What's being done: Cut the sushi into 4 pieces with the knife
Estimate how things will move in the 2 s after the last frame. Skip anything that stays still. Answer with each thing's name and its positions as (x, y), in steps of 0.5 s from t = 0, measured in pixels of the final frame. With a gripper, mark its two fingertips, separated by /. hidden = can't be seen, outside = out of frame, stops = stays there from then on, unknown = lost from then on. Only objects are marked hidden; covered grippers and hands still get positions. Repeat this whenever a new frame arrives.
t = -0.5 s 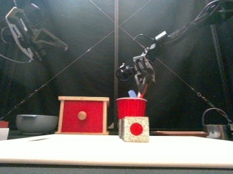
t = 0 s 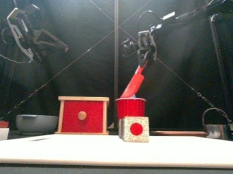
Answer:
red plastic knife: (135, 81) (132, 52) (129, 57) (126, 58) (122, 59)
left gripper: (68, 48)/(67, 50) (70, 46)/(68, 49) (70, 44)/(69, 47) (77, 38)/(79, 51) (92, 45)/(92, 58)
right gripper: (140, 65)/(143, 67) (144, 37)/(147, 40) (146, 46)/(148, 49) (146, 50)/(147, 53) (142, 50)/(144, 54)

